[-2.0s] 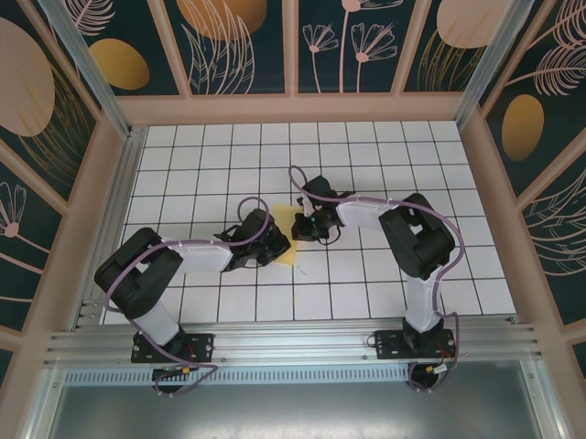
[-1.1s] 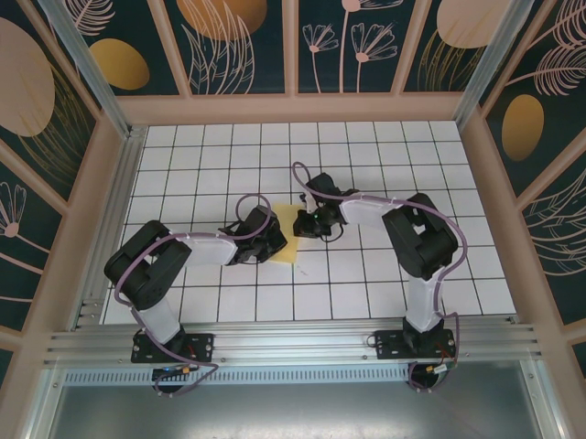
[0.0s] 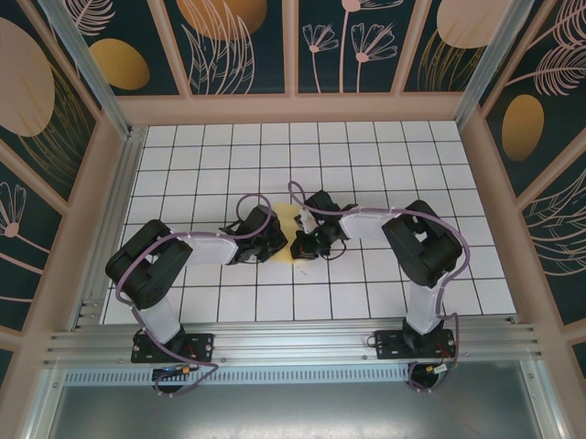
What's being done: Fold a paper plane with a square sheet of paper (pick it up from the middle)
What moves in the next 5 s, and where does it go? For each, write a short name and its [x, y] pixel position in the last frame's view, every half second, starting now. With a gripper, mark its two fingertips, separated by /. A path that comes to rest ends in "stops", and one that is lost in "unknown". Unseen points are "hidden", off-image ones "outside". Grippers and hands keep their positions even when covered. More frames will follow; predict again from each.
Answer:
yellow folded paper: [286, 232] [286, 232] [285, 230] [285, 230] [284, 229] [285, 229] [288, 229] [291, 227] [294, 226] stops
robot's left gripper: [283, 243]/[283, 243] [281, 242]/[282, 241] [276, 232]/[277, 232] [258, 219]/[259, 218] [246, 225]/[250, 221] [247, 239]/[253, 233] [260, 243]/[268, 235] [276, 234]/[284, 226] [277, 236]/[285, 229] [284, 230]/[290, 225] [285, 230]/[290, 226]
robot's right gripper: [293, 259]/[293, 259] [293, 260]/[293, 260] [293, 257]/[293, 257] [293, 256]/[293, 256] [288, 235]/[298, 235] [291, 225]/[302, 224] [299, 227]/[300, 227] [302, 230]/[303, 230] stops

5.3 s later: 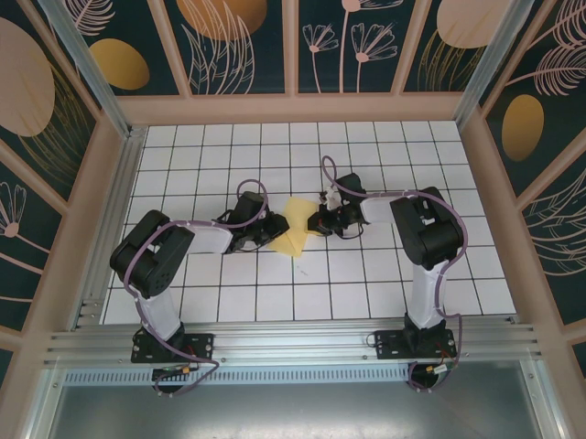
yellow folded paper: [295, 225] [295, 225] [270, 222] [245, 219] [241, 222] [261, 224] [276, 221] [285, 223] [292, 224] stops
robot's left gripper: [283, 230]/[287, 227] [285, 228]/[289, 225] [287, 228]/[287, 228] [253, 207]/[253, 207] [249, 217]/[249, 217] [281, 220]/[281, 221] [291, 227]/[297, 228] [315, 211]/[330, 212] [267, 223]/[284, 215] [280, 224]/[285, 222] [279, 228]/[282, 227]
robot's right gripper: [307, 230]/[307, 230] [307, 231]/[307, 231] [303, 228]/[307, 230] [319, 200]/[334, 207] [336, 200]/[352, 209] [347, 204]/[363, 215] [354, 203]/[369, 215] [352, 201]/[367, 213] [313, 222]/[332, 231] [308, 231]/[324, 238] [305, 240]/[317, 246]

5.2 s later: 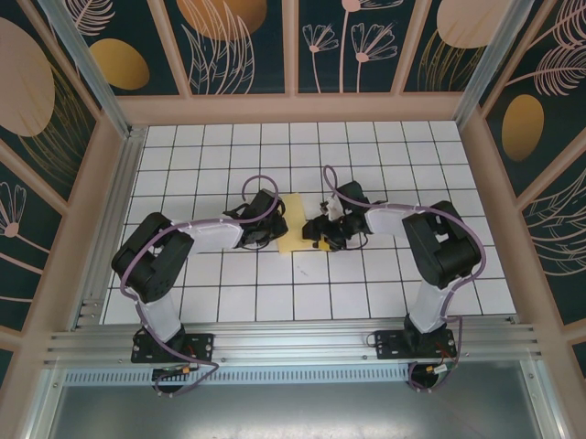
yellow folded paper: [294, 224] [294, 226] [298, 236] [299, 241] [298, 238] [297, 235] stops
robot's right gripper: [302, 240]/[314, 246] [305, 243]/[307, 244] [312, 249]/[312, 249] [318, 260]/[318, 260] [311, 249]/[311, 249] [300, 241]/[300, 241] [298, 241]/[298, 241] stops

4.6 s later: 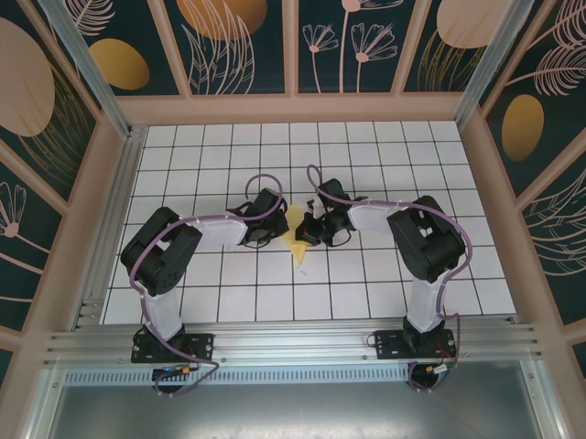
robot's left gripper: [280, 228]/[281, 227] [281, 227]/[282, 227] [281, 227]/[282, 227] [282, 227]/[282, 227] [282, 227]/[282, 227] [281, 228]/[281, 228] [283, 237]/[287, 235] stops

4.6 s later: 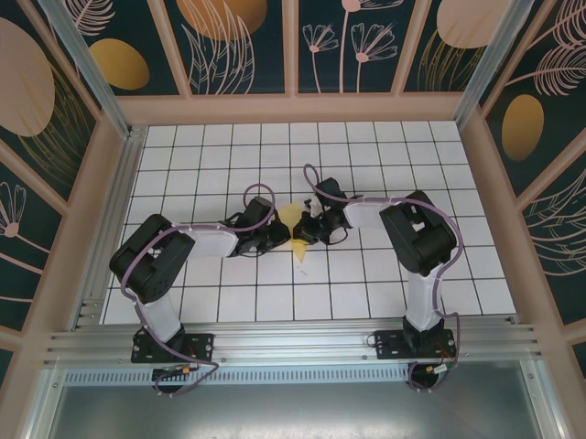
robot's left gripper: [285, 237]/[288, 236] [286, 237]/[288, 236] [287, 238]/[287, 238] [286, 237]/[286, 237] [286, 236]/[286, 236] [286, 236]/[286, 236] [286, 236]/[286, 236] [286, 235]/[286, 235] [286, 235]/[286, 235] [285, 235]/[285, 234] [277, 223]/[281, 221]
robot's right gripper: [293, 240]/[294, 240] [294, 240]/[294, 240] [294, 240]/[294, 240] [295, 241]/[295, 241] [300, 252]/[300, 252] [297, 256]/[298, 257] [296, 258]/[296, 258] [295, 258]/[296, 259] [299, 243]/[300, 243] [301, 249]/[302, 249] [301, 248]/[302, 249]

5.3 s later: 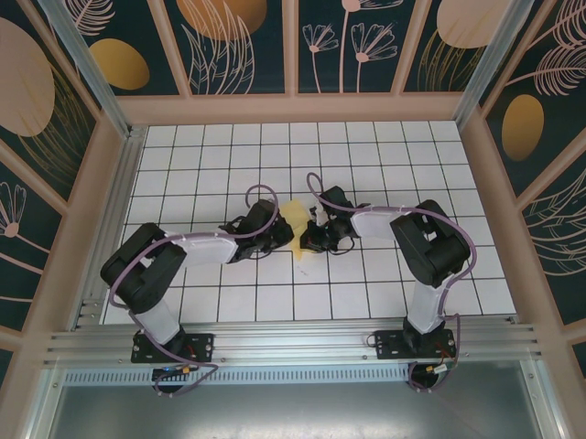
robot's left gripper: [289, 234]/[290, 233] [290, 239]/[290, 239] [290, 238]/[290, 238] [290, 238]/[290, 238] [300, 246]/[300, 246] [300, 256]/[300, 255] [293, 258]/[293, 258] [292, 259]/[292, 259] [298, 245]/[299, 245] [294, 250]/[294, 250] [294, 250]/[294, 250]
robot's right gripper: [301, 248]/[301, 248] [303, 244]/[303, 244] [301, 236]/[301, 236] [303, 237]/[303, 237] [303, 237]/[303, 238] [303, 237]/[303, 238] [307, 231]/[307, 231] [311, 224]/[311, 224] [311, 224]/[311, 224] [309, 221]/[309, 221] [304, 238]/[304, 238]

